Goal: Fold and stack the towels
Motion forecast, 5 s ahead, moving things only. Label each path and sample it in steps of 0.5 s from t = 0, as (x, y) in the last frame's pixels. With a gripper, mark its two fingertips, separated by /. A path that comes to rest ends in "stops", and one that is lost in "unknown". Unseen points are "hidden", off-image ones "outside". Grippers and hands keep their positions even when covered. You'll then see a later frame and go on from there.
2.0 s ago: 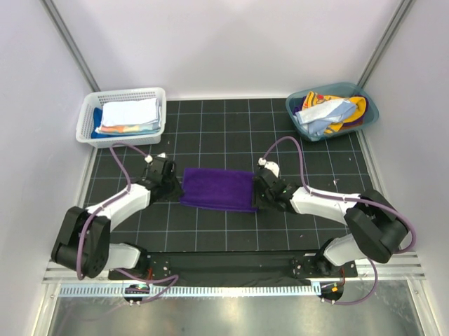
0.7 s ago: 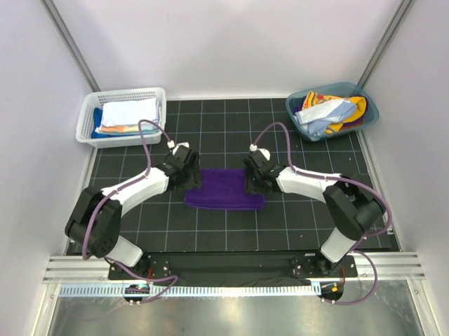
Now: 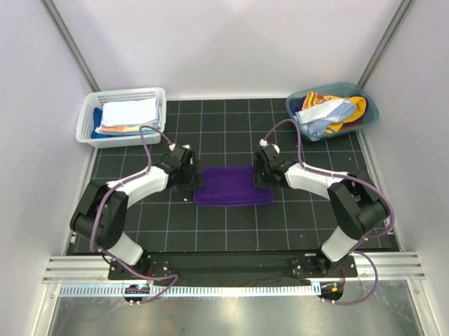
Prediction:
purple towel: (232, 186) (232, 186) (231, 185) (217, 166) (200, 141) (181, 123) (164, 116) (153, 112) (139, 109) (130, 110) (128, 111)
robot's left gripper: (190, 190)/(204, 187) (197, 187)/(205, 184) (200, 181)/(200, 181) (189, 144)/(189, 144) (181, 116)/(181, 116) (154, 104)/(154, 104) (136, 103)/(136, 103) (128, 100)/(128, 100) (111, 98)/(111, 98) (89, 104)/(105, 98) (112, 96)/(131, 87)
robot's right gripper: (254, 186)/(263, 186) (254, 186)/(263, 186) (256, 187)/(267, 187) (258, 179)/(272, 179) (260, 193)/(274, 193) (259, 194)/(273, 193) (258, 196)/(271, 195) (256, 198)/(270, 196) (256, 199)/(269, 197) (256, 200)/(270, 198) (254, 189)/(268, 188)

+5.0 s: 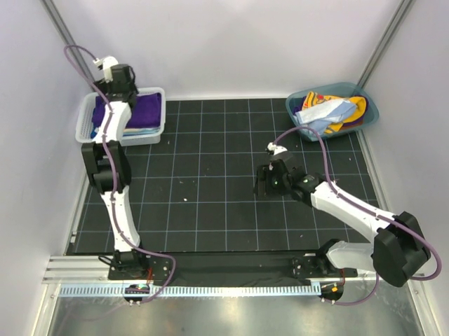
light blue bear towel: (325, 116) (325, 116) (325, 116) (324, 116) (316, 111) (291, 133) (256, 179) (248, 195) (248, 201) stops
robot's left gripper: (108, 98)/(127, 89) (182, 114)/(203, 108) (204, 153)/(227, 155) (188, 172)/(211, 176) (186, 174)/(209, 178) (175, 167)/(198, 168) (178, 175)/(200, 171) (199, 184)/(218, 180) (242, 145)/(259, 146) (247, 148)/(261, 152) (255, 147)/(268, 151)
robot's right gripper: (255, 191)/(268, 190) (266, 136)/(281, 139) (296, 119)/(309, 125) (304, 117)/(308, 120) (307, 94)/(307, 94) (269, 63)/(269, 63) (254, 218)/(255, 218) (252, 226)/(269, 225) (285, 174)/(294, 179) (285, 176)/(291, 181) (283, 180)/(289, 184)

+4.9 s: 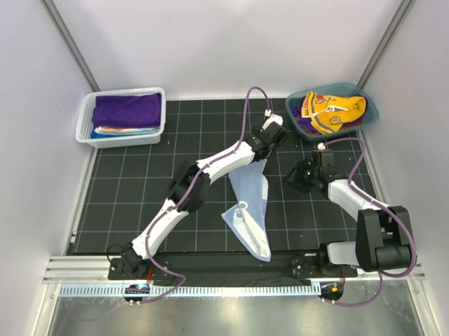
light blue bear towel: (248, 202) (248, 202) (248, 202) (248, 202) (248, 202) (248, 202) (248, 201) (249, 199) (250, 191) (253, 181) (259, 174)
robot's left gripper: (254, 147)/(267, 152) (257, 150)/(266, 153) (261, 151)/(261, 151) (259, 143)/(259, 143) (246, 149)/(246, 149) (235, 148)/(235, 148) (233, 149)/(233, 149) (226, 148)/(226, 148) (222, 142)/(222, 142) (221, 144)/(221, 144) (217, 152)/(217, 152)
robot's right gripper: (283, 180)/(289, 184) (284, 180)/(289, 184) (285, 180)/(290, 184) (283, 181)/(289, 185) (268, 166)/(275, 170) (263, 159)/(271, 162) (260, 159)/(268, 161) (266, 159)/(266, 159) (273, 138)/(273, 138) (284, 128)/(285, 128) (305, 120)/(306, 120)

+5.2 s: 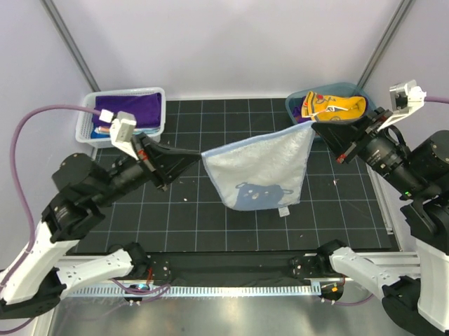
light blue bear towel: (260, 170) (275, 185) (272, 188) (265, 197) (265, 196) (266, 194) (267, 192) (267, 192) (267, 192) (267, 190) (262, 180)
robot's left gripper: (202, 153)/(202, 153) (211, 134)/(211, 134) (246, 165)/(251, 166) (215, 166)/(223, 165) (221, 178)/(229, 176) (239, 182)/(249, 181) (245, 184)/(256, 184) (243, 189)/(254, 189) (246, 190)/(249, 190) (240, 183)/(240, 183) (227, 165)/(227, 165)
robot's right gripper: (313, 120)/(313, 120) (281, 120)/(282, 120) (276, 127)/(277, 127) (243, 161)/(244, 161) (260, 141)/(260, 141) (262, 140)/(262, 140) (262, 140)/(263, 140) (263, 141)/(264, 141) (264, 141)/(264, 141) (267, 139)/(267, 139) (280, 127)/(280, 127)

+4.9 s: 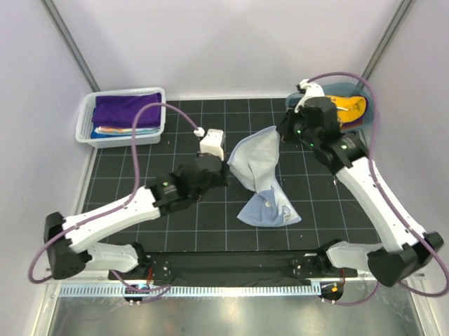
light blue bear towel: (263, 180) (250, 178) (248, 182) (229, 184) (218, 167) (217, 171) (218, 179) (219, 181) stops
robot's left gripper: (229, 166)/(229, 166) (215, 161)/(215, 161) (203, 164)/(203, 164) (204, 120)/(204, 120) (198, 109)/(198, 109) (193, 134)/(193, 134) (192, 159)/(192, 159) (190, 173)/(190, 173) (191, 178)/(191, 178) (191, 187)/(191, 187) (190, 187)/(190, 187)
robot's right gripper: (278, 128)/(278, 128) (292, 124)/(293, 124) (294, 124)/(294, 124) (258, 120)/(258, 120) (247, 113)/(247, 113) (247, 127)/(247, 127) (248, 154)/(249, 154) (248, 166)/(249, 166) (250, 172)/(250, 172) (251, 182)/(251, 182) (251, 179)/(252, 179)

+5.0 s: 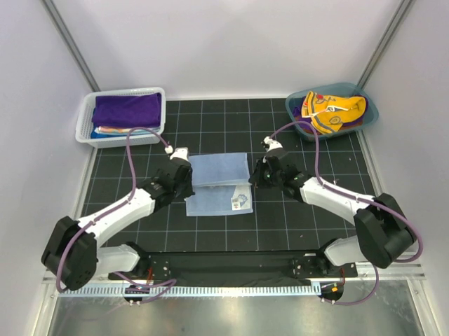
robot's left gripper: (190, 188)/(190, 188) (191, 188)/(191, 188) (192, 200)/(193, 200) (191, 198)/(192, 198) (188, 194)/(189, 194) (189, 203)/(191, 203) (186, 199)/(193, 198) (186, 202)/(196, 201) (182, 206)/(195, 204) (183, 208)/(193, 206) (188, 206)/(190, 205)
robot's right gripper: (251, 180)/(252, 180) (252, 181)/(252, 181) (251, 194)/(252, 194) (252, 193)/(252, 193) (251, 189)/(251, 189) (250, 199)/(253, 199) (250, 197)/(255, 197) (245, 202)/(250, 201) stops

